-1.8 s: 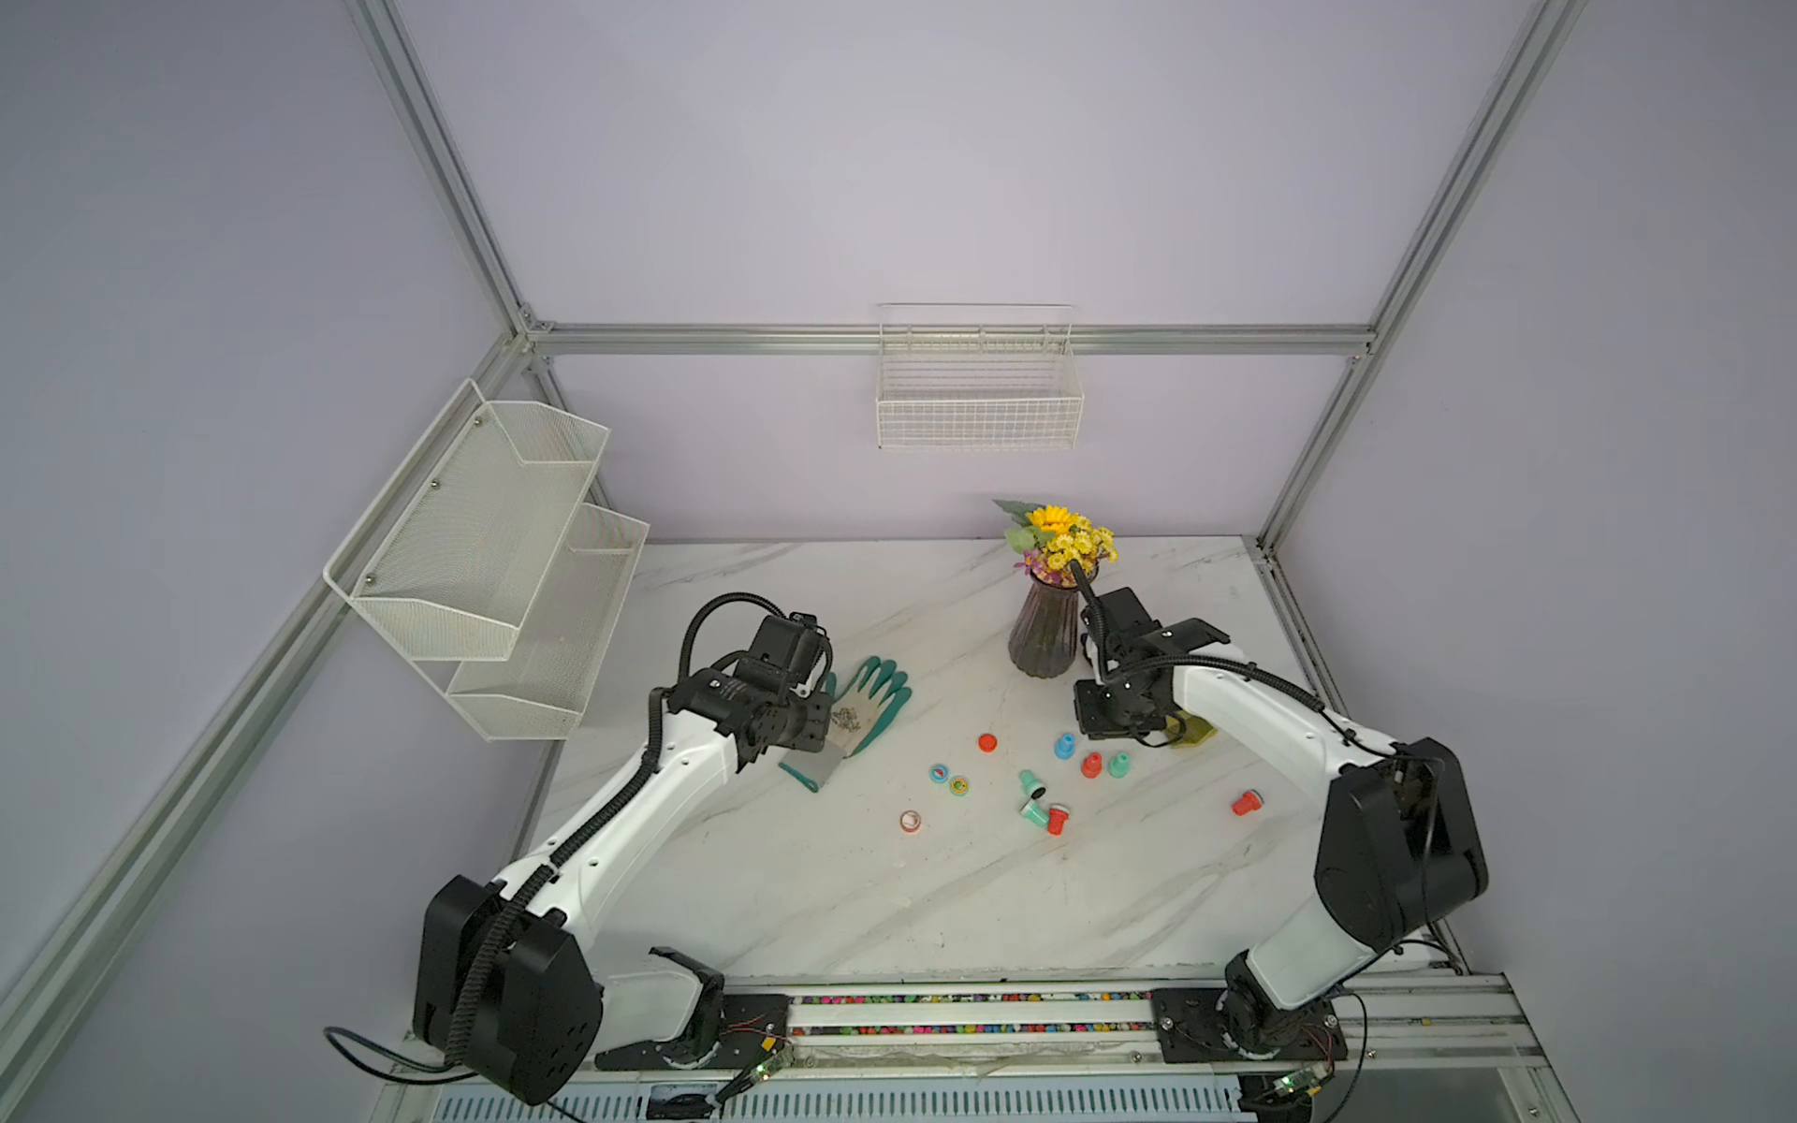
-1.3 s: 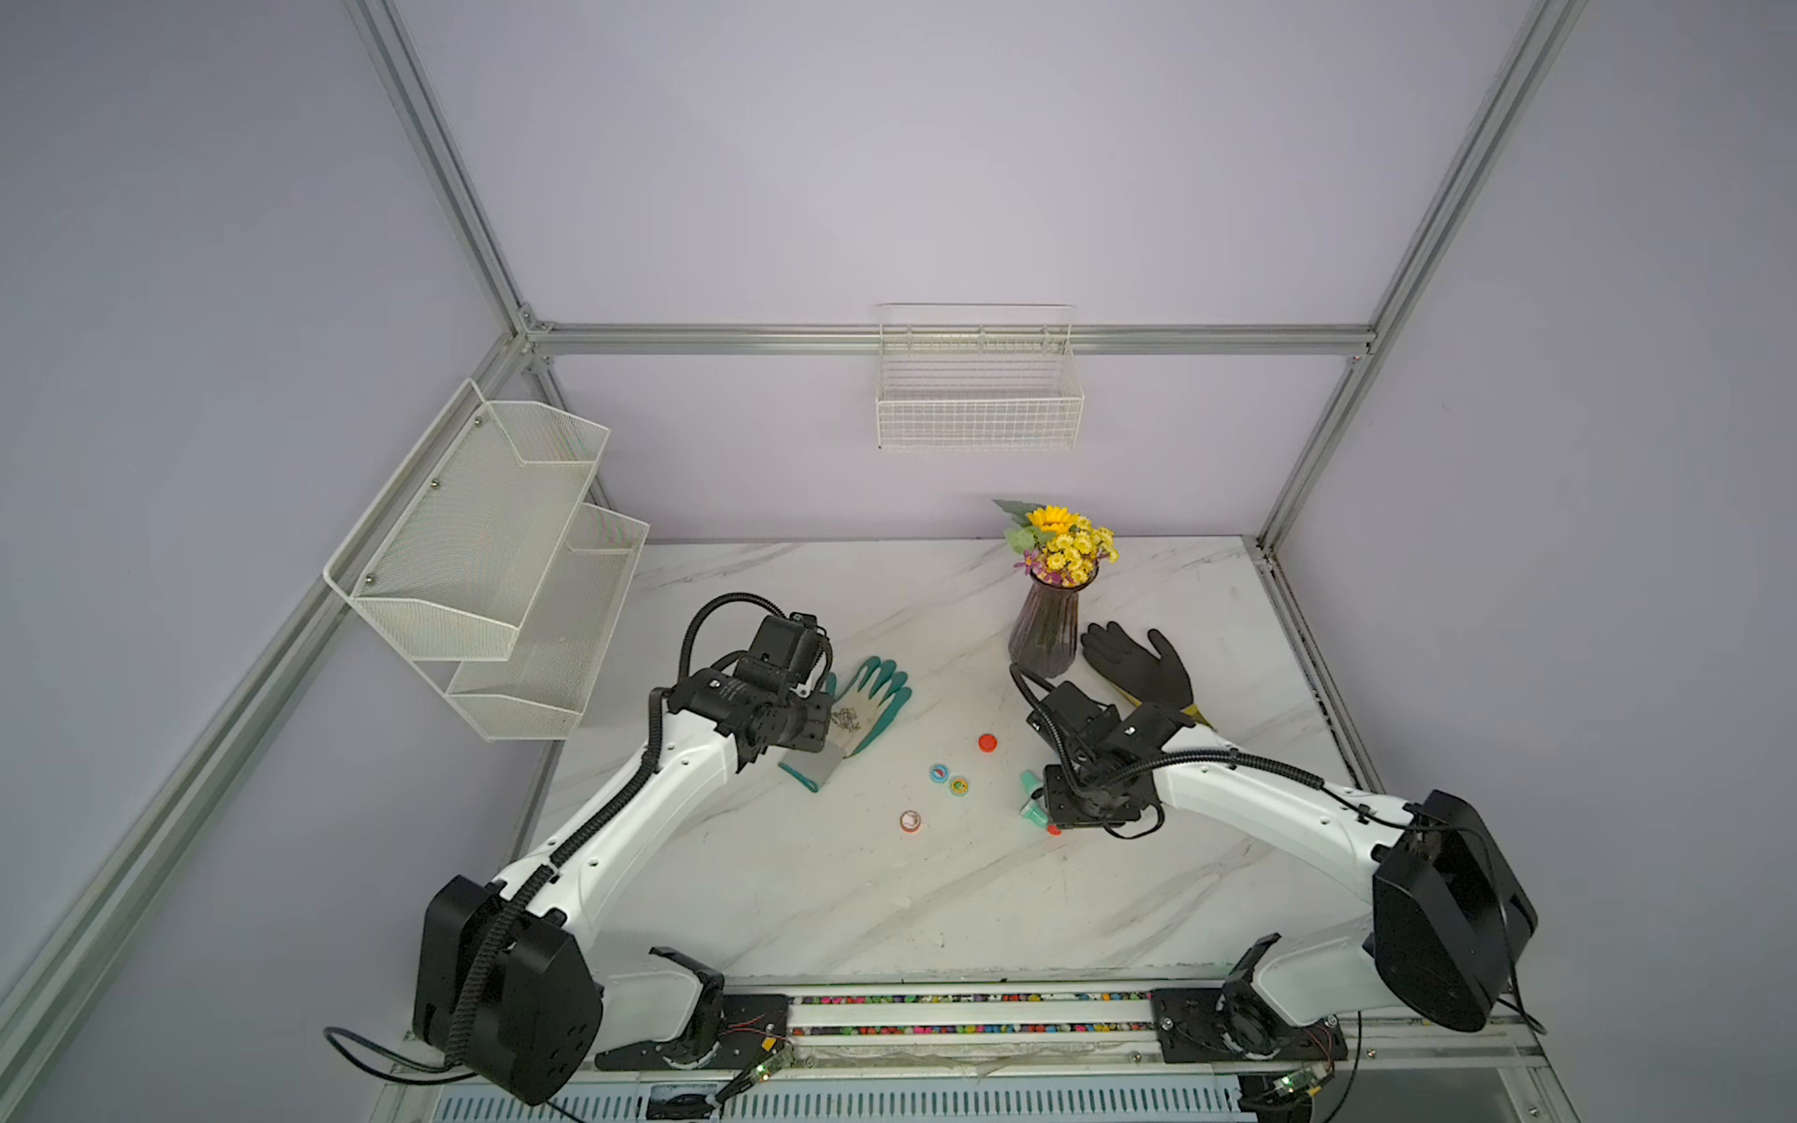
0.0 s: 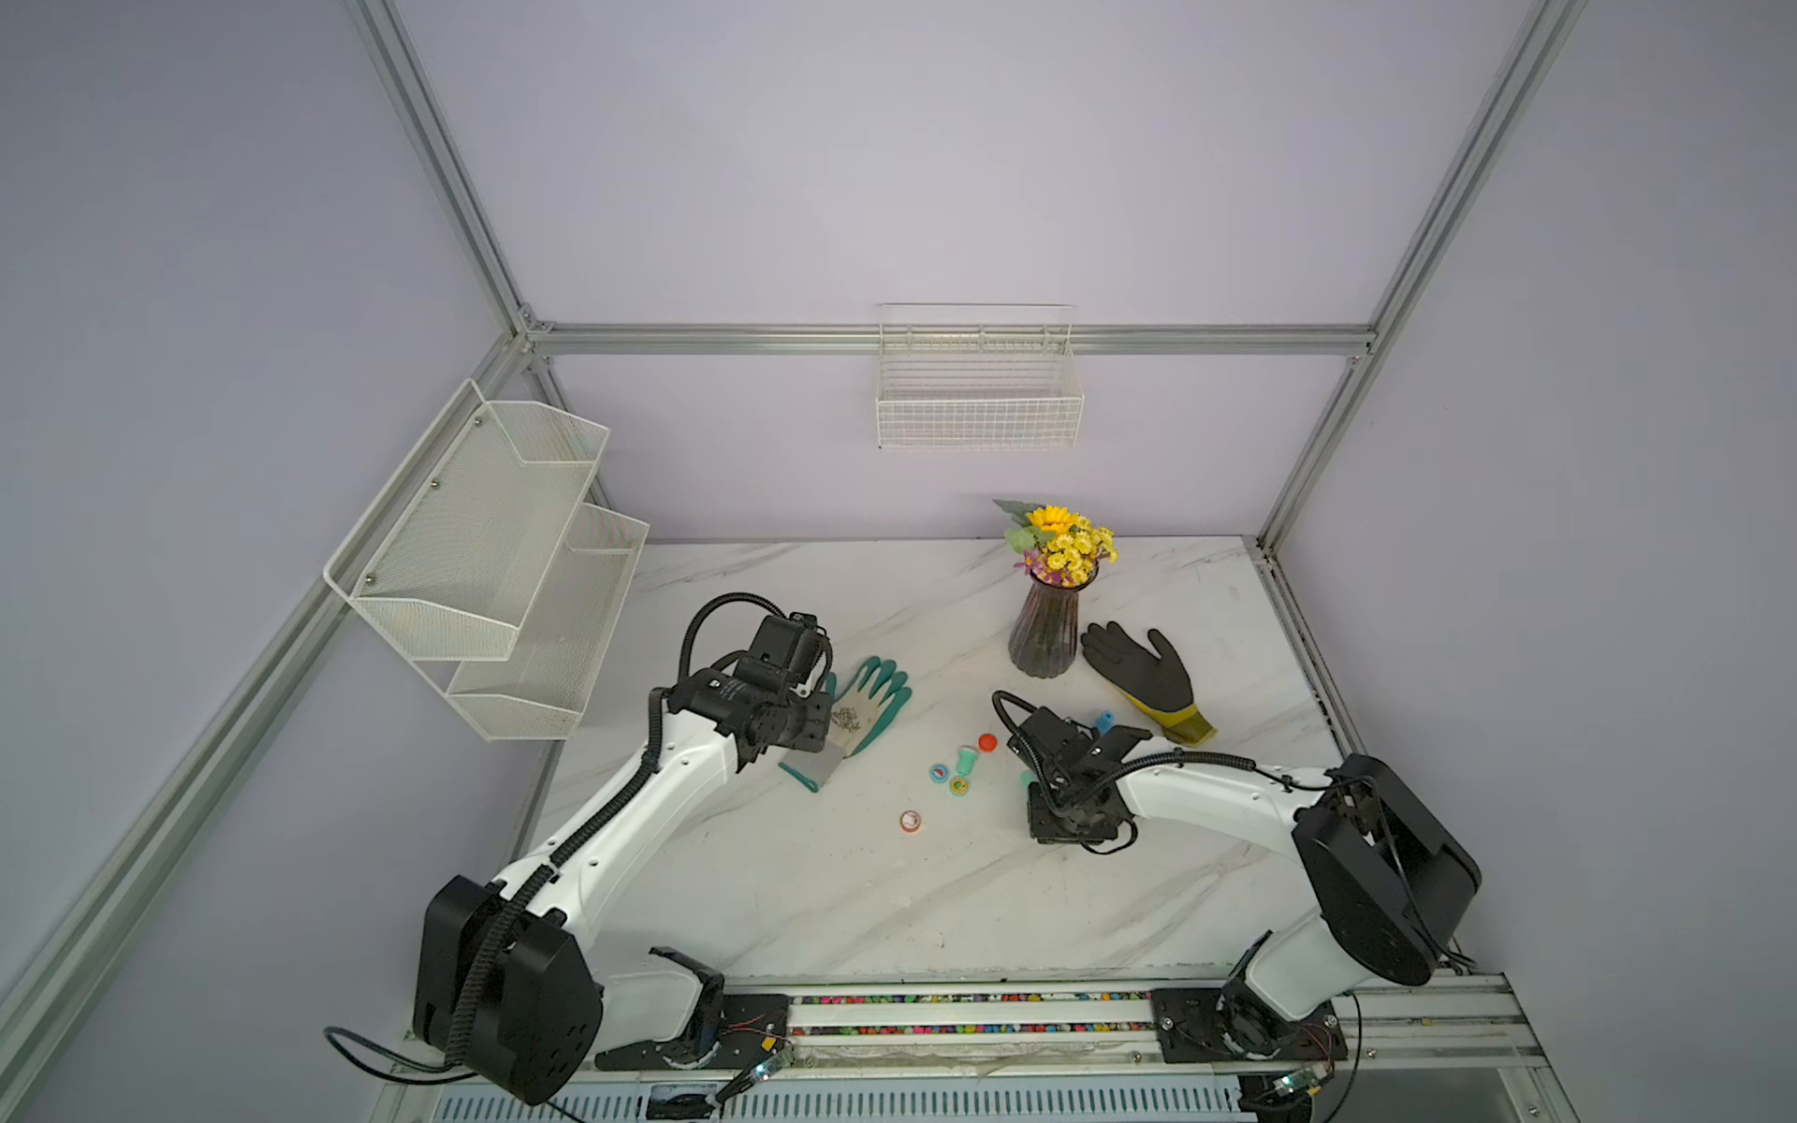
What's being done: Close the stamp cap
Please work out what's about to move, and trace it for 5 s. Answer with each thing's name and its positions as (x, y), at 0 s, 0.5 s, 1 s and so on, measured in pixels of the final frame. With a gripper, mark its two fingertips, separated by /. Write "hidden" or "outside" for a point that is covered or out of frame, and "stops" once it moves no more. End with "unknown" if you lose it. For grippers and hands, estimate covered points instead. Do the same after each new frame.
red stamp body: hidden hidden (1014, 766) (1005, 764) hidden hidden (1022, 722) (1043, 685) stops
robot's left gripper: (780, 712)/(817, 720) (781, 713)/(818, 720) (865, 713)/(901, 716) (976, 740)/(1010, 745) (984, 747)/(1015, 750) (993, 750)/(1011, 751) (1009, 713)/(1024, 714) (1030, 668)/(1037, 671) stops
robot's right gripper: (1045, 828)/(1070, 829) (1050, 829)/(1065, 829) (1011, 786)/(1023, 780) (994, 776)/(1001, 762) (994, 769)/(1000, 754) (994, 770)/(999, 754) (1013, 753)/(1026, 720) (1017, 713)/(1031, 668) (1033, 702)/(1042, 666) stops

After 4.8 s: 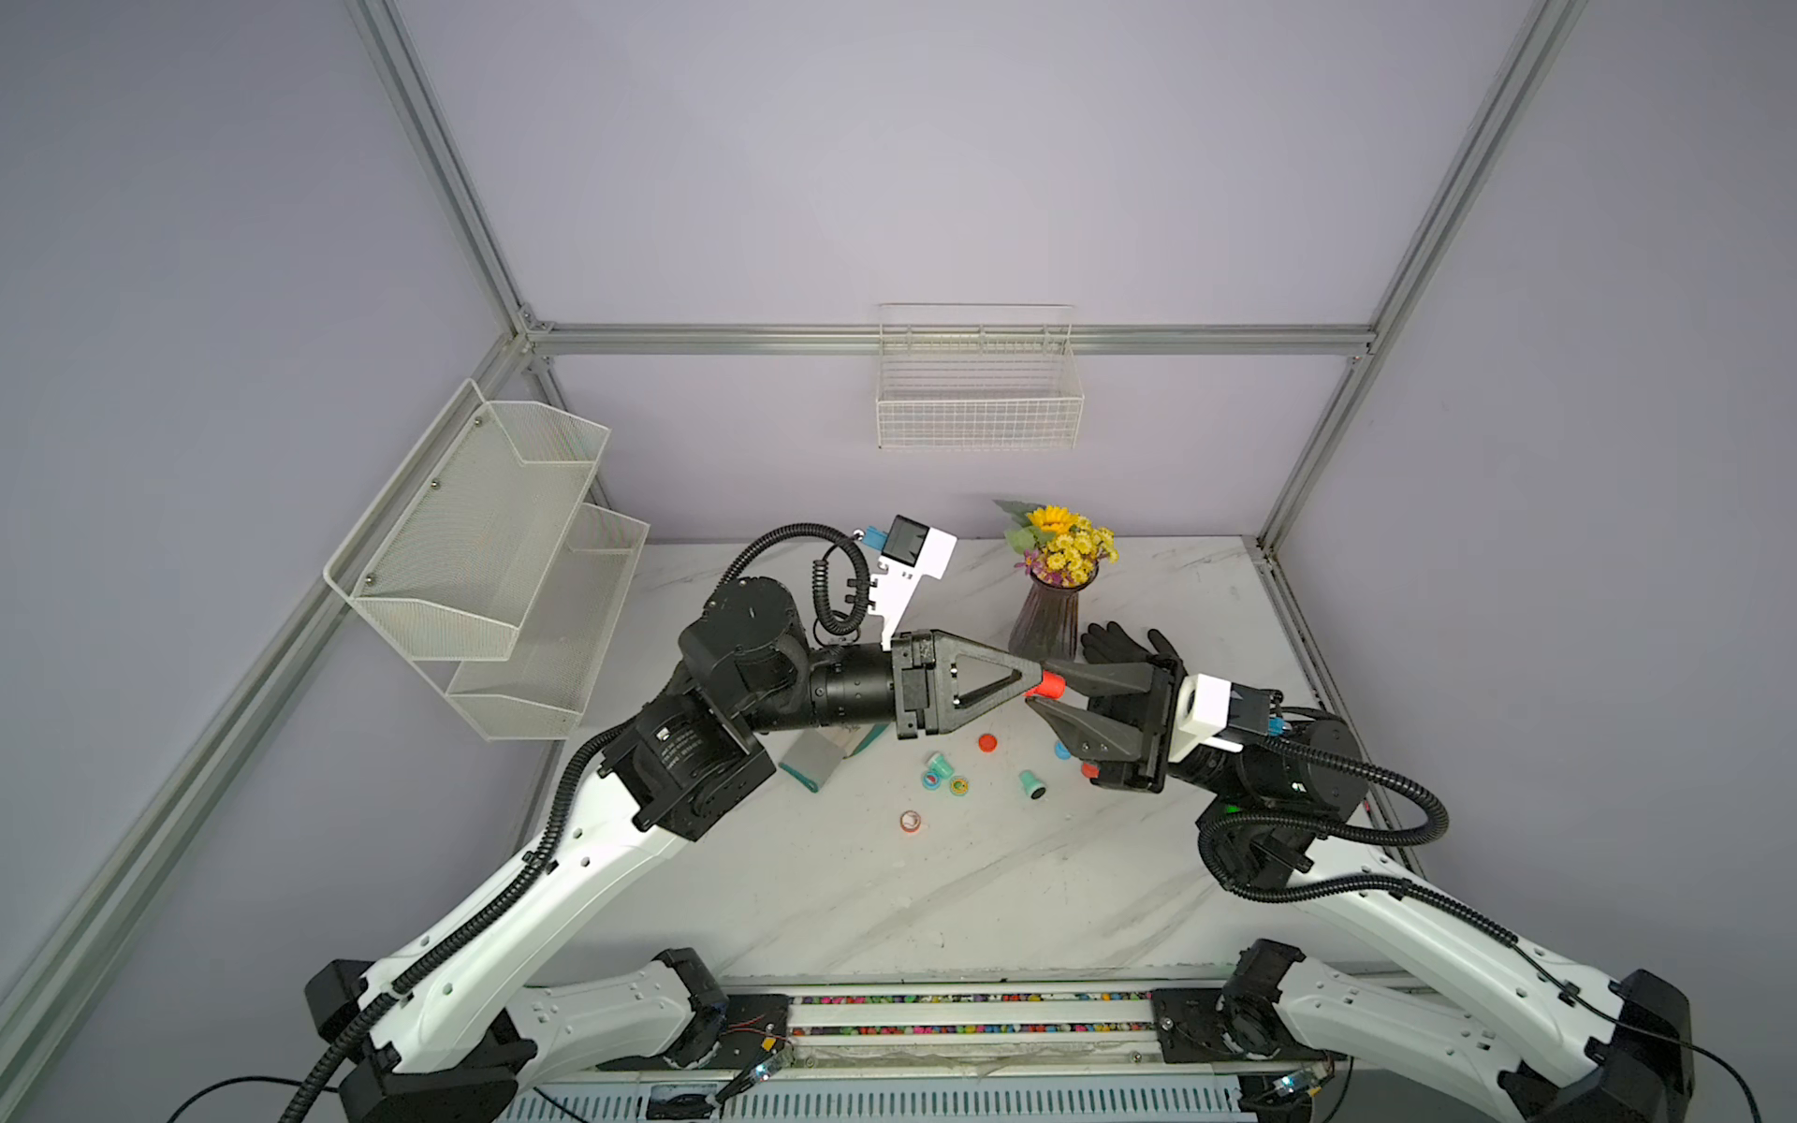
red stamp body: (1047, 685) (1047, 682) (1047, 679) (1019, 643) hidden hidden hidden hidden hidden hidden hidden
robot's left gripper: (1033, 669)/(1038, 672) (1033, 668)/(1039, 671) (1029, 665)/(1039, 671) (862, 621)/(910, 625) (775, 663)/(830, 666) (752, 678)/(806, 684) stops
robot's right gripper: (1032, 701)/(1040, 667) (1033, 697)/(1041, 665) (1034, 688)/(1039, 668) (1018, 650)/(1025, 636) (970, 661)/(980, 656) (970, 717)/(981, 714) (982, 731)/(992, 727) stops

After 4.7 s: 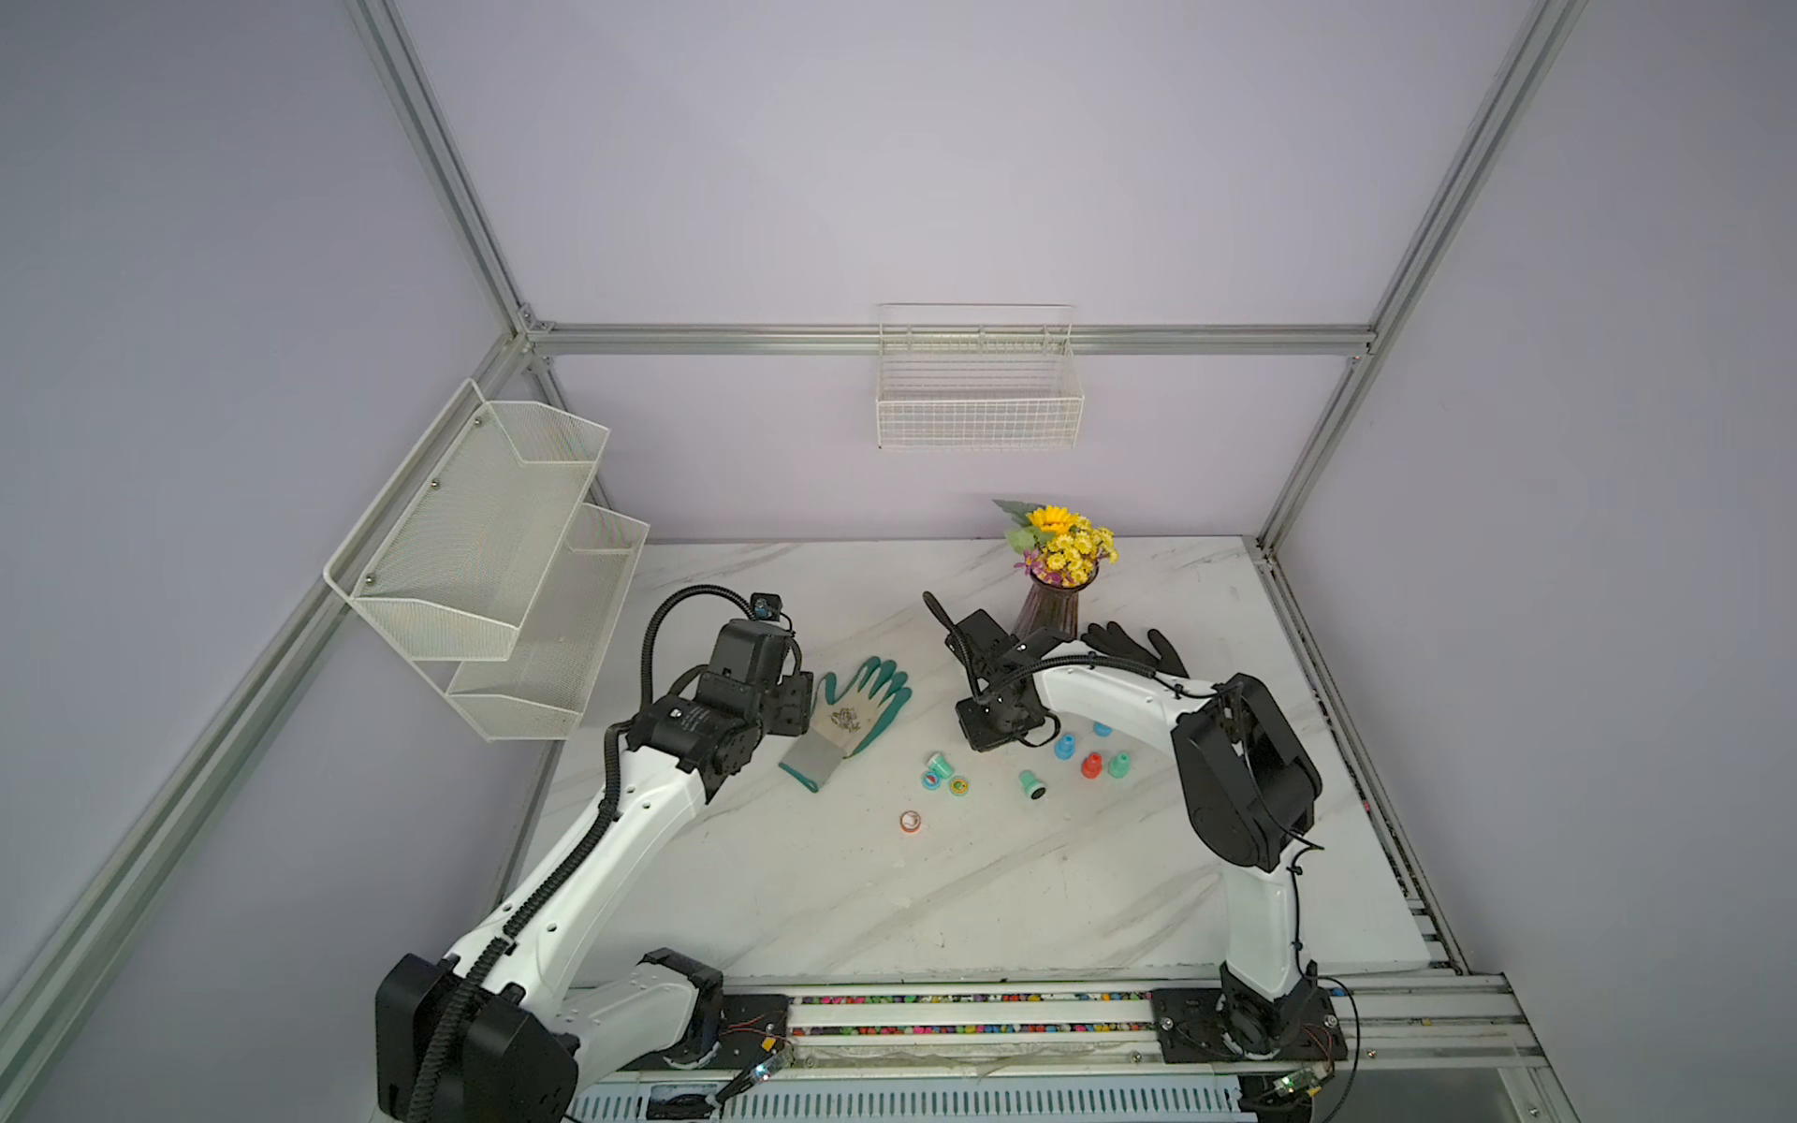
robot's right gripper: (982, 737)/(992, 733) (979, 735)/(989, 731) (978, 729)/(987, 725) (977, 729)/(987, 725) (979, 736)/(990, 732) (980, 738)/(990, 734) (980, 743)/(989, 739) (979, 747)/(988, 743) (979, 748)/(989, 743) (988, 743)/(997, 739) (1040, 731)/(1050, 728)

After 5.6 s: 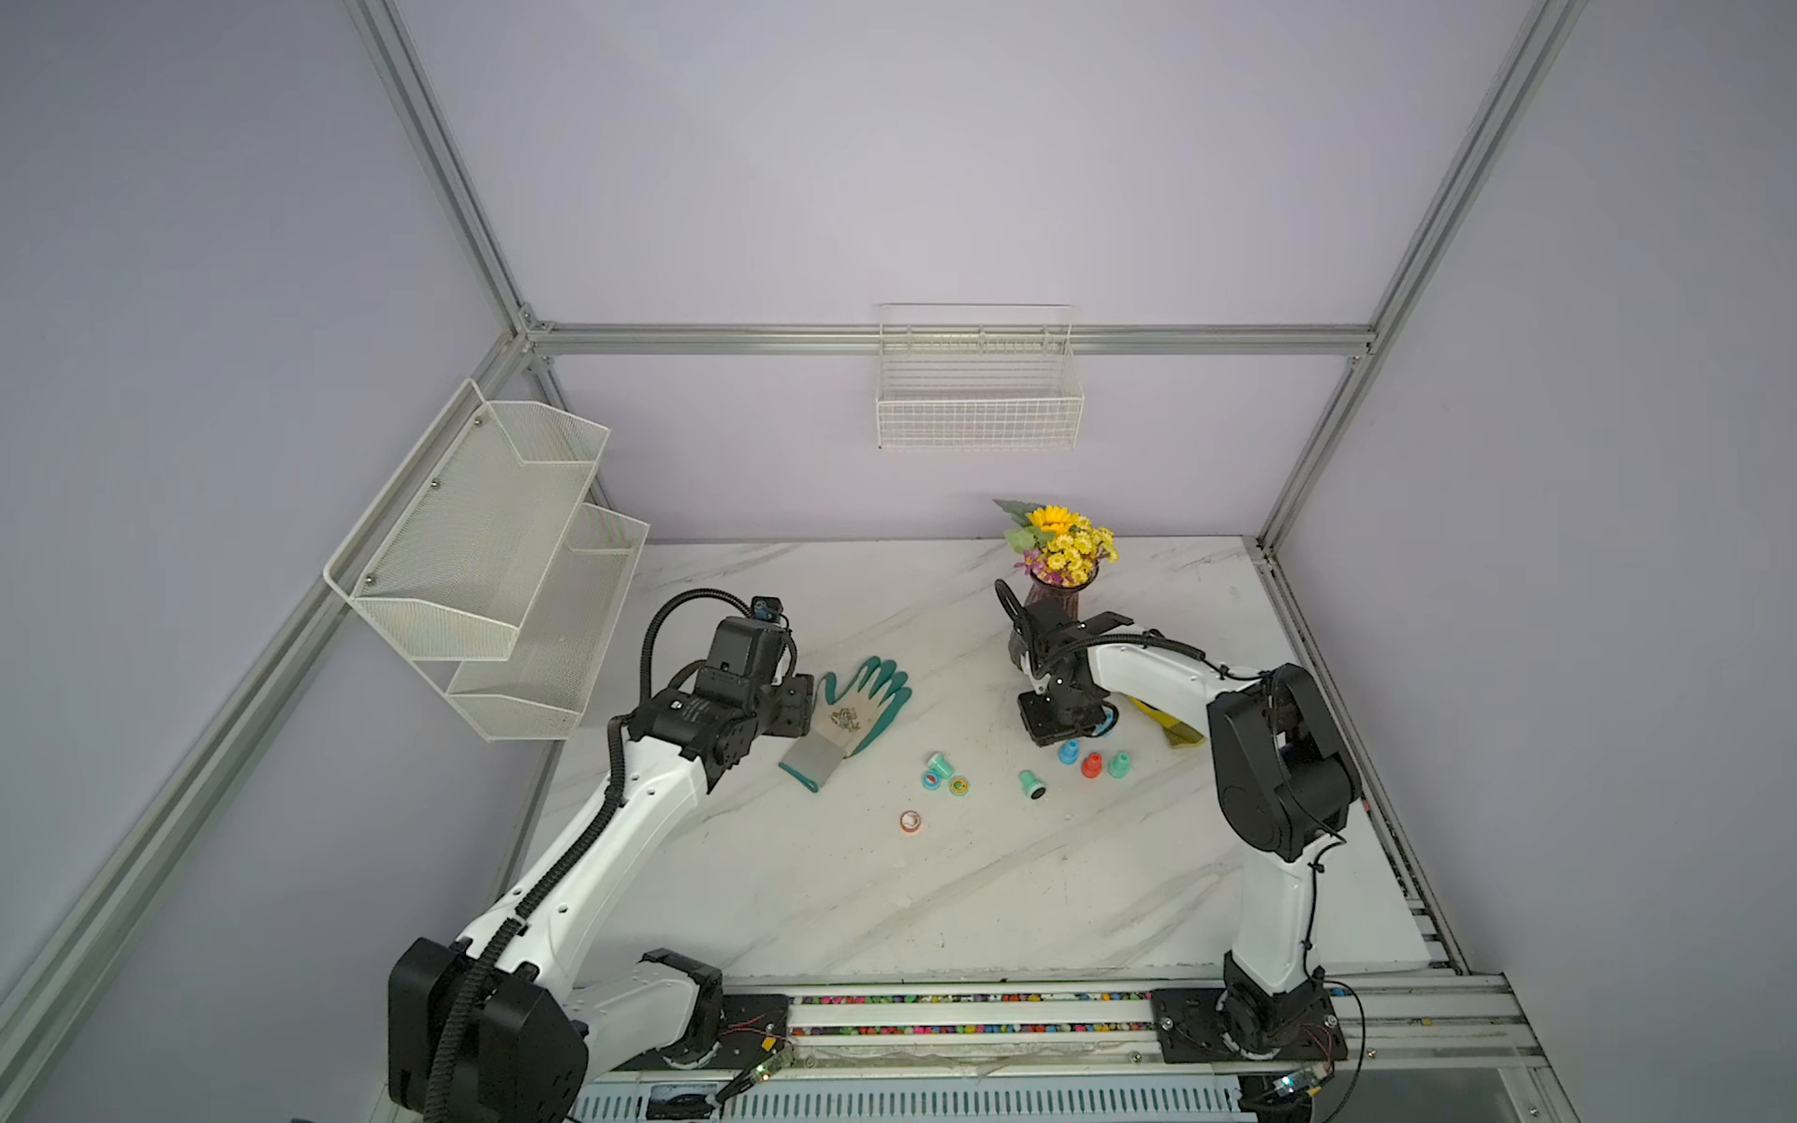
teal stamp with dark face: (1030, 786) (1030, 786) (1030, 786) (1030, 786) (1028, 786) (987, 710) (973, 638) (974, 614) (972, 612) (966, 610) (965, 596)
robot's left gripper: (750, 689)/(802, 694) (749, 689)/(802, 694) (748, 688)/(801, 694) (747, 688)/(800, 693) (747, 688)/(800, 693) (810, 676)/(860, 684) (904, 652)/(951, 673) (900, 642)/(948, 668) stops
robot's right gripper: (1039, 740)/(1061, 734) (1037, 719)/(1062, 713) (1013, 768)/(1036, 759) (1018, 788)/(1036, 780) (1019, 785)/(1031, 780) (982, 702)/(994, 702) (969, 615)/(976, 621) (975, 596)/(978, 602) (973, 595)/(975, 602) (966, 592)/(969, 599) (968, 579)/(969, 586)

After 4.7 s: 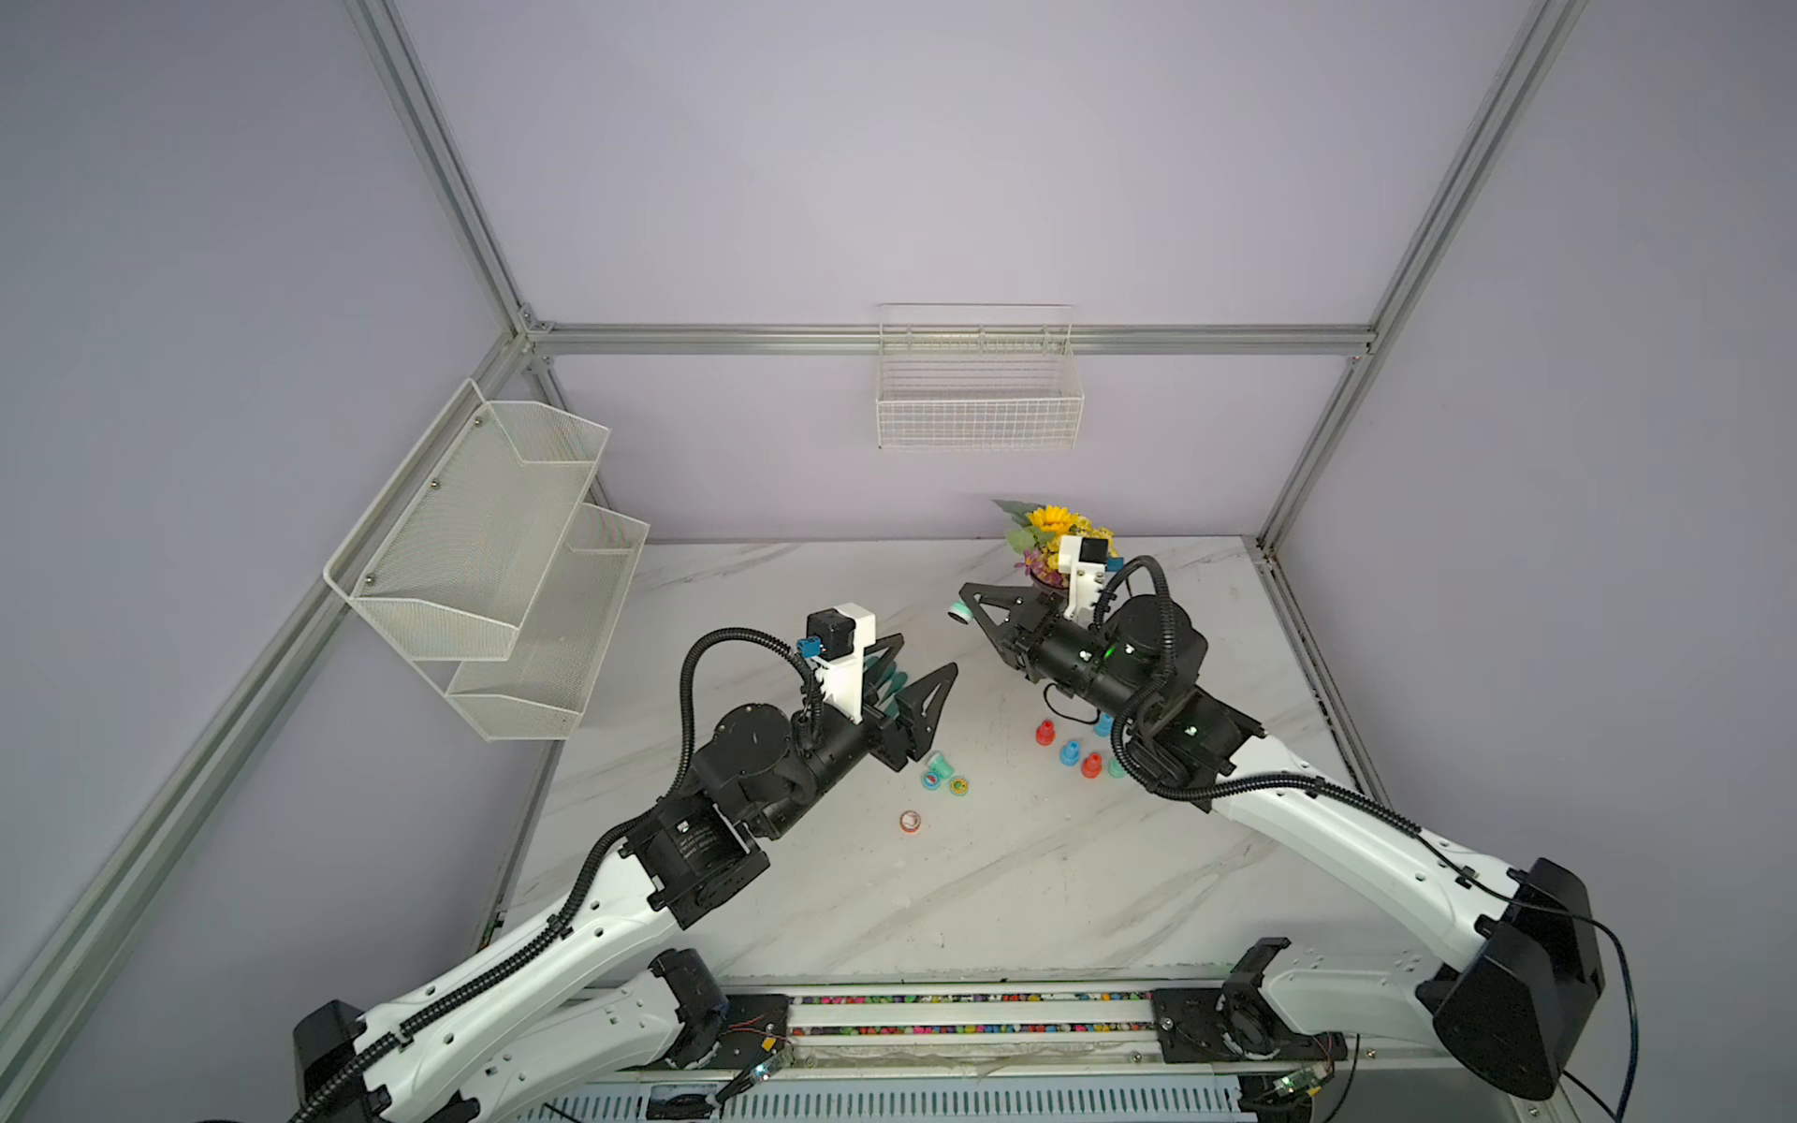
teal stamp with dark face: (963, 609) (966, 587) (963, 590) (963, 590) (963, 590) (971, 632) (971, 672) (973, 694) (974, 692) (974, 696) (971, 679)
robot's left gripper: (904, 638)/(955, 667) (917, 627)/(966, 659) (933, 598)/(984, 625) (944, 587)/(980, 604) (953, 591)/(974, 601) (955, 633)/(971, 651) (963, 689)/(974, 712) (958, 687)/(970, 710) (964, 687)/(975, 710) (965, 691)/(977, 714) (905, 639)/(954, 691)
robot's right gripper: (965, 590)/(967, 597) (969, 569)/(969, 576) (968, 572)/(966, 579) (967, 573)/(965, 580) (967, 576)/(965, 583) (996, 608)/(986, 615) (987, 666)/(974, 666) (983, 702)/(978, 701) (983, 701)/(979, 700) (983, 695)/(979, 695) (978, 677)/(979, 676)

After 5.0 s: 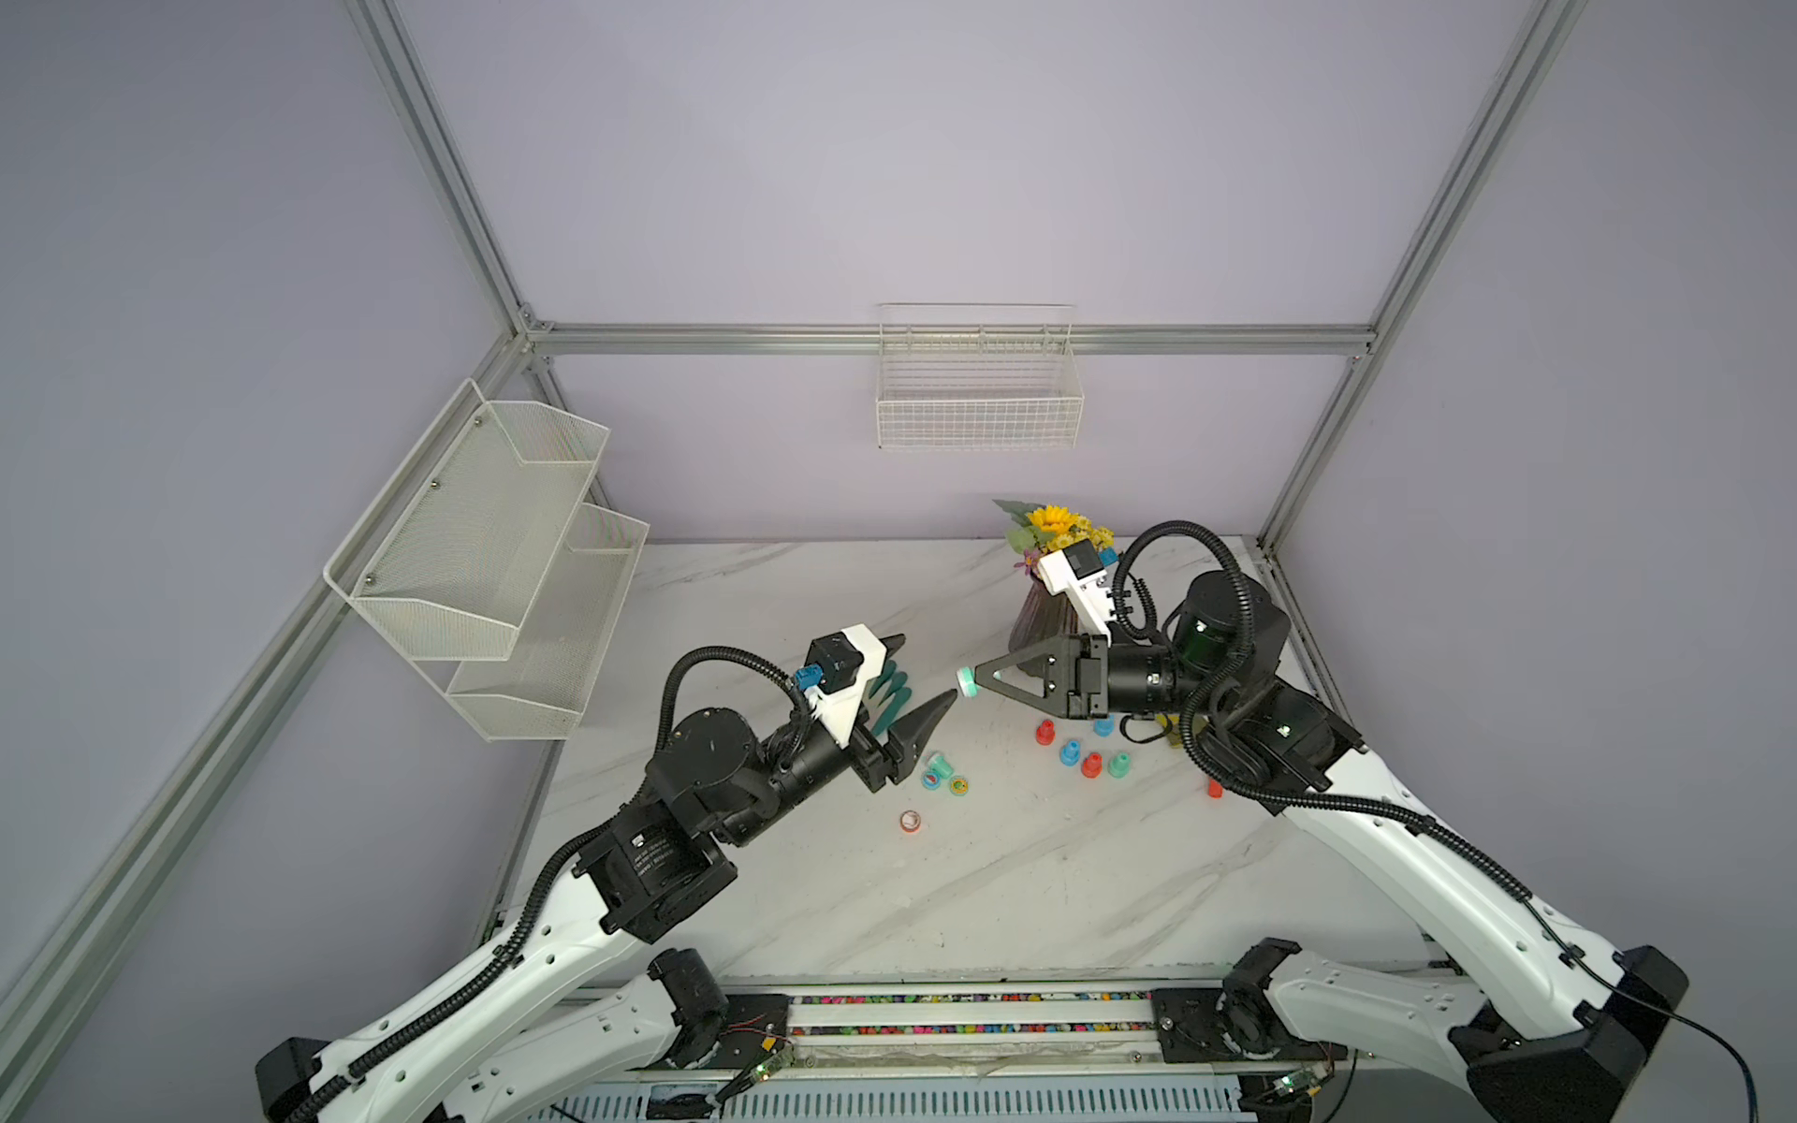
teal stamp with dark face: (971, 679) (1008, 677) (1027, 687) (1046, 697) (1050, 699) (1050, 699) (1050, 699) (1050, 699) (1050, 699) (1076, 660) (1102, 625)
teal stamp cap: (932, 780) (932, 780) hidden hidden hidden hidden hidden hidden hidden hidden (1025, 660)
capped red stamp: (1216, 786) (1221, 786) (1232, 792) (1242, 799) (1253, 811) (1257, 821) (1258, 823) (1258, 820) (1253, 813) (1247, 806) (1242, 799)
robot's left gripper: (904, 639)/(954, 691) (869, 687)/(923, 707) (896, 749)/(934, 763) (915, 768)/(939, 777) (917, 776)/(941, 785) (923, 775)/(943, 782) (922, 775)/(943, 782) (923, 775)/(942, 783) (922, 774)/(938, 780) (959, 684)/(975, 691) (1015, 655)/(1022, 672)
robot's right gripper: (978, 676)/(979, 676) (1008, 673)/(1018, 674) (1030, 690)/(1041, 690) (1042, 697)/(1054, 697) (1042, 698)/(1054, 698) (1042, 698)/(1054, 698) (1041, 698)/(1053, 699) (1040, 700)/(1052, 700) (1040, 700)/(1052, 700) (1071, 661)/(1081, 660) (1113, 622)/(1117, 615)

